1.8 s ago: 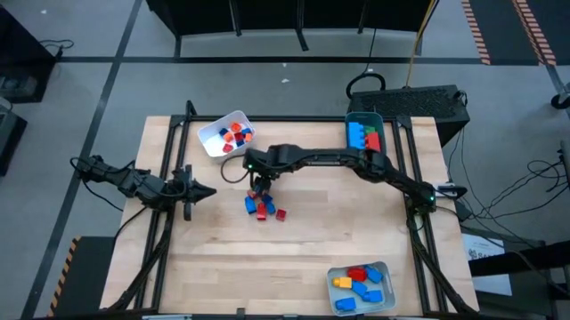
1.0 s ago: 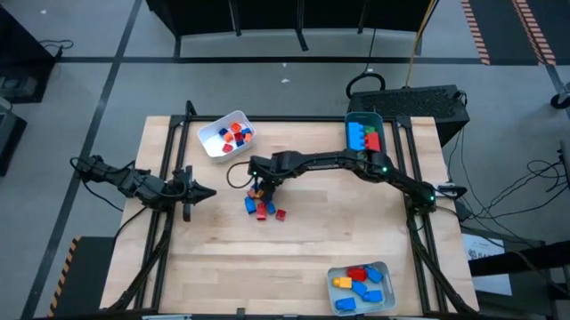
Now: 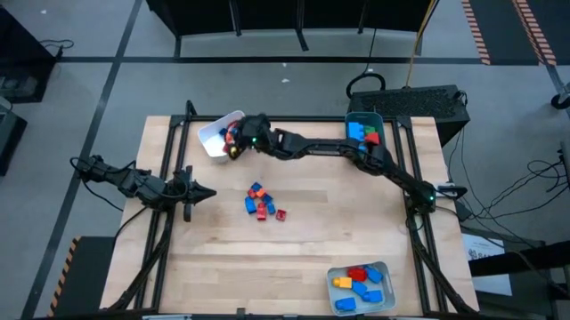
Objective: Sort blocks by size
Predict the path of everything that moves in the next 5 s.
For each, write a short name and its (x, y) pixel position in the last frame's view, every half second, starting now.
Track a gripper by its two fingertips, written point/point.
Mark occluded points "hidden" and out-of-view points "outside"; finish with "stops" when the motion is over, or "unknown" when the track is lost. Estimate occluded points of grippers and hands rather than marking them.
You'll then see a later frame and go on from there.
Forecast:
small orange block: (261, 192) (261, 192) (261, 192) hidden hidden hidden hidden (229, 146) (233, 132) (230, 141) (230, 141)
small blue block: (267, 198) (267, 198) (267, 198) (267, 198) hidden (285, 196) stops
robot's right gripper: (231, 131)/(234, 129) (232, 127)/(235, 125) (226, 134)/(235, 128) (257, 197)/(258, 186) (258, 199)/(256, 188) (263, 192)/(262, 188) (255, 186)/(255, 183) (230, 144)/(231, 142) (234, 134)/(240, 127) (236, 171)/(238, 161) (249, 185)/(249, 174)

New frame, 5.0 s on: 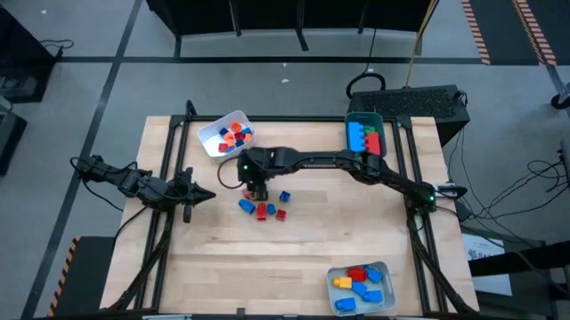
small blue block: hidden hidden hidden hidden (231, 132) hidden (235, 146) (235, 146) (235, 146) (235, 146) hidden
small red block: (247, 193) (247, 193) (247, 193) (247, 193) (247, 193) (247, 193) hidden hidden hidden hidden (232, 129)
robot's right gripper: (249, 185)/(249, 174) (256, 189)/(255, 174) (257, 186)/(257, 180) (235, 165)/(237, 160) (232, 129)/(236, 126) (227, 142)/(236, 131) (239, 184)/(245, 171) (241, 191)/(248, 180) (246, 190)/(248, 187) (228, 157)/(230, 154) (230, 127)/(237, 123)

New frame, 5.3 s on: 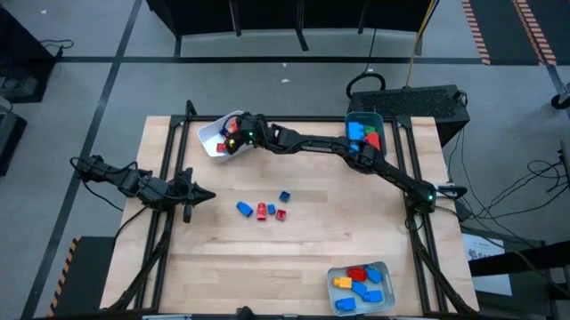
small red block: (232, 127) (237, 131) (241, 135) (242, 136) (242, 136) (242, 136) (242, 136) hidden hidden hidden (241, 135)
small blue block: (285, 196) hidden hidden hidden hidden hidden hidden (240, 122) (238, 125) hidden (244, 130)
robot's right gripper: (226, 131)/(236, 125) (275, 182)/(279, 171) (283, 201)/(286, 189) (279, 200)/(284, 185) (284, 202)/(288, 189) (282, 197)/(284, 191) (250, 158)/(254, 153) (238, 124)/(242, 121) (234, 128)/(238, 125) (229, 136)/(239, 126) (234, 197)/(240, 184)

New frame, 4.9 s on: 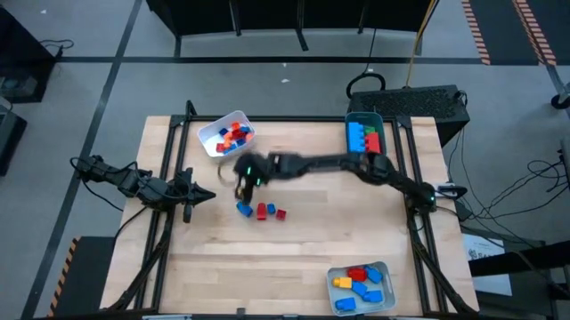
medium blue block: (245, 209) hidden hidden hidden hidden hidden hidden hidden hidden (357, 300) (357, 300)
robot's right gripper: (233, 186)/(240, 174) (238, 206)/(244, 191) (240, 212)/(247, 199) (245, 209)/(248, 204) (250, 186)/(253, 180) (313, 220)/(317, 214) (347, 276)/(352, 271) (352, 281)/(359, 275) (344, 280)/(356, 269) (310, 226)/(318, 213) (315, 201)/(322, 188)

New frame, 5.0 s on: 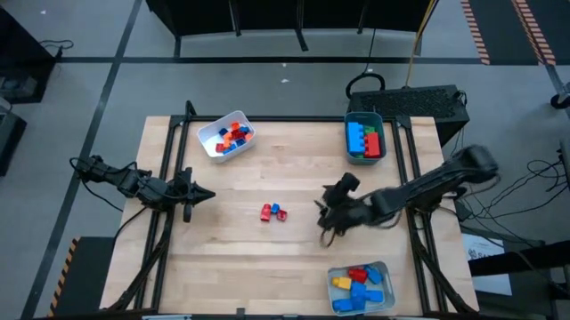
small red block: (281, 215) (281, 215) (281, 215) (283, 212) (283, 211) (273, 196) (251, 158) (228, 141) (211, 141) stops
robot's right gripper: (315, 201)/(322, 188) (296, 209)/(301, 197) (279, 218)/(284, 206) (280, 215)/(286, 203) (283, 213)/(285, 208) (275, 203)/(277, 198) (250, 159)/(254, 154) (229, 138)/(233, 133) (232, 144)/(242, 130) (264, 202)/(266, 186) (272, 214)/(265, 199)

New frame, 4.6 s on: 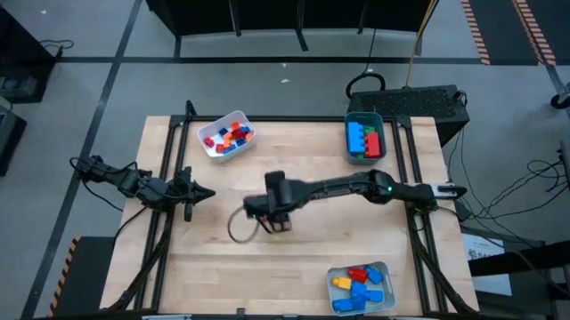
small blue block: hidden hidden hidden hidden hidden hidden hidden (236, 124) hidden (240, 139) (240, 139)
medium red block: (263, 212) hidden hidden hidden (251, 216) (251, 216) (251, 216) (251, 216) (251, 216) (251, 216) hidden
robot's right gripper: (274, 208)/(273, 191) (272, 213)/(265, 198) (275, 210)/(268, 196) (274, 210)/(270, 201) (269, 205)/(268, 201) (244, 168)/(246, 165) (237, 121)/(240, 119) (234, 129)/(240, 122) (230, 153)/(235, 144) (246, 216)/(246, 204) (245, 223)/(246, 205)

